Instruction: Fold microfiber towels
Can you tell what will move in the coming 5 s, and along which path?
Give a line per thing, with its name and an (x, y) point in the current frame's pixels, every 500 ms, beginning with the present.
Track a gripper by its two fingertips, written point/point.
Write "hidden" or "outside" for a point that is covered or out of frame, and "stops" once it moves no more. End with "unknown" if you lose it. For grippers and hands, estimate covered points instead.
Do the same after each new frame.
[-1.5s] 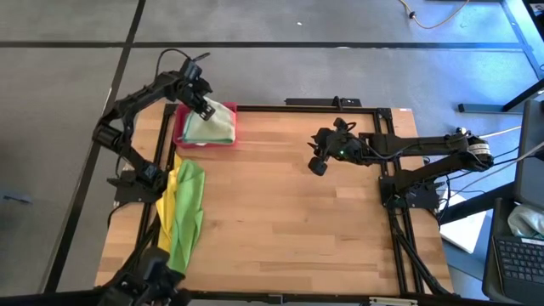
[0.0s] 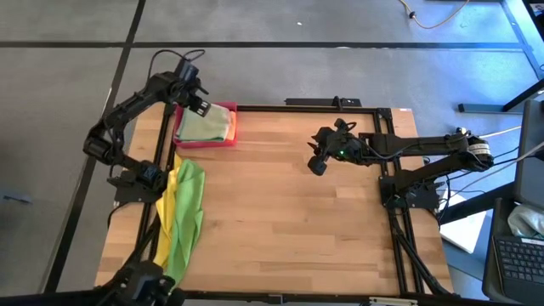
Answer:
robot's left gripper: (192, 102)/(198, 105) (211, 123)/(215, 125) (232, 140)/(236, 143) (227, 115)/(231, 118) (203, 101)/(207, 105) (197, 119)/(201, 122) (198, 115)/(202, 118) (190, 128)/(195, 132) (189, 164)/(193, 168) (196, 170)/(200, 175) (198, 170)/(202, 174)
robot's right gripper: (308, 144)/(312, 138) (308, 145)/(311, 140) (308, 151)/(311, 146) (307, 152)/(311, 147) (308, 152)/(311, 147) (307, 152)/(311, 147) (307, 154)/(310, 149) (306, 152)/(309, 147) (300, 156)/(301, 150) (296, 157)/(298, 151) (297, 149)/(300, 144)

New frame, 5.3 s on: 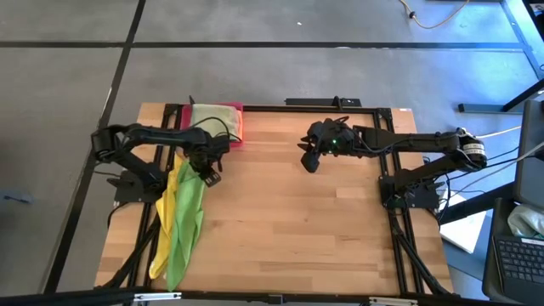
bright green microfiber towel: (186, 215) (186, 216) (189, 221) (228, 208) (268, 195) (286, 196) (283, 198) (281, 199) (278, 203) (276, 208) (274, 213)
robot's left gripper: (203, 175)/(206, 179) (204, 181)/(207, 185) (214, 191)/(214, 191) (249, 177)/(249, 177) (279, 172)/(279, 172) (286, 174)/(286, 174) (290, 171)/(290, 171) (288, 179)/(288, 179) (285, 186)/(285, 186) (279, 195)/(279, 195) (279, 195)/(279, 195)
robot's right gripper: (298, 146)/(301, 140) (298, 147)/(301, 142) (299, 150)/(302, 144) (302, 139)/(305, 133) (304, 149)/(305, 143) (311, 163)/(309, 156) (309, 167)/(305, 155) (311, 165)/(307, 153) (287, 180)/(285, 169) (281, 190)/(279, 180) (289, 202)/(283, 192)

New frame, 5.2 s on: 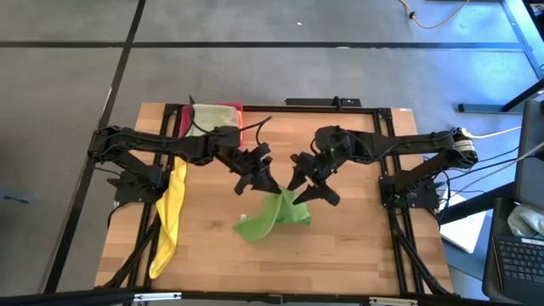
bright green microfiber towel: (273, 215) (275, 214) (276, 211) (274, 203) (268, 197) (270, 199) (271, 200) (270, 201) (264, 199) (263, 193) (262, 187)
robot's left gripper: (280, 192)/(280, 192) (282, 190)/(282, 190) (282, 183)/(282, 183) (276, 179)/(276, 179) (269, 174)/(269, 174) (268, 173)/(268, 173) (269, 174)/(269, 174) (266, 168)/(266, 168) (259, 170)/(259, 170) (254, 165)/(254, 165) (253, 168)/(253, 168)
robot's right gripper: (293, 205)/(286, 195) (303, 203)/(294, 195) (301, 196)/(294, 189) (283, 174)/(281, 166) (280, 162)/(276, 153) (276, 171)/(271, 164) (285, 184)/(278, 178) (282, 186)/(278, 182) (272, 181)/(270, 174) (270, 183)/(269, 180) (280, 186)/(279, 183)

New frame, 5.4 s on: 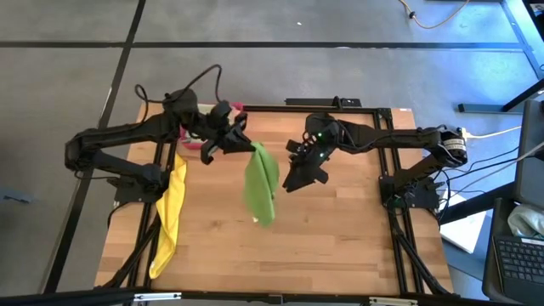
bright green microfiber towel: (261, 182) (267, 182) (262, 193) (259, 196) (255, 199) (258, 199) (258, 196) (259, 197) (256, 195) stops
robot's left gripper: (255, 150)/(255, 150) (259, 163)/(259, 163) (255, 172)/(255, 172) (250, 180)/(250, 180) (245, 178)/(245, 178) (251, 177)/(251, 177) (250, 169)/(250, 169) (250, 169)/(250, 169) (247, 172)/(247, 172) stops
robot's right gripper: (287, 191)/(283, 188) (283, 170)/(276, 168) (270, 150)/(264, 143) (262, 175)/(253, 168) (262, 174)/(252, 167) (266, 184)/(256, 179) (269, 193)/(261, 188) (270, 199)/(261, 194) (270, 199)/(262, 194) (265, 192)/(263, 189) (267, 188)/(267, 188)

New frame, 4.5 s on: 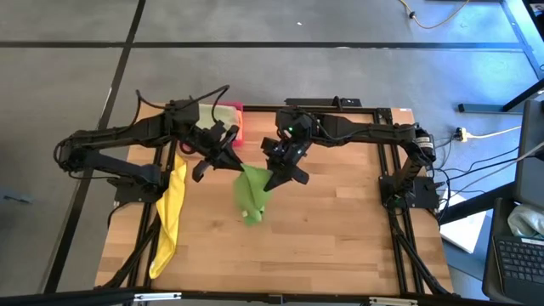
bright green microfiber towel: (252, 192) (253, 195) (271, 196) (272, 195) (274, 197) (275, 190) (276, 184) (277, 183) (278, 187) (280, 194) (278, 222)
robot's left gripper: (245, 169)/(245, 169) (243, 171)/(243, 171) (246, 179)/(246, 179) (258, 188)/(258, 188) (263, 187)/(262, 189) (266, 182)/(263, 188) (257, 194)/(255, 200) (257, 199)/(256, 201) (251, 200)/(251, 200) (244, 196)/(244, 196) (224, 246)/(224, 246)
robot's right gripper: (265, 192)/(263, 189) (267, 188)/(267, 188) (275, 178)/(275, 178) (278, 178)/(278, 178) (283, 178)/(283, 178) (286, 173)/(286, 173) (288, 163)/(288, 163) (290, 164)/(290, 164) (294, 161)/(294, 161) (305, 179)/(305, 179) (327, 230)/(327, 230)

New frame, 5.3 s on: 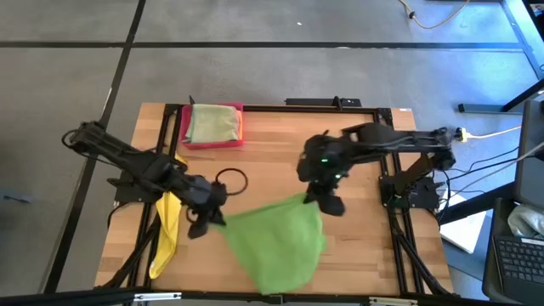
bright green microfiber towel: (276, 242) (278, 222) (279, 201) (279, 178) (281, 166) (287, 172) (287, 191) (281, 201) (277, 203) (277, 208) (277, 212)
robot's left gripper: (225, 228)/(225, 228) (230, 197)/(230, 197) (228, 165)/(228, 165) (232, 155)/(232, 155) (231, 143)/(231, 143) (239, 167)/(239, 167) (237, 196)/(237, 196) (231, 176)/(231, 176) (232, 176)/(232, 176) (232, 204)/(232, 204) (238, 231)/(238, 231)
robot's right gripper: (306, 204)/(306, 203) (309, 183)/(309, 182) (301, 148)/(301, 147) (308, 139)/(308, 138) (313, 114)/(314, 114) (332, 141)/(332, 140) (330, 166)/(330, 166) (317, 168)/(317, 167) (310, 160)/(310, 159) (316, 200)/(316, 199) (318, 212)/(318, 212)

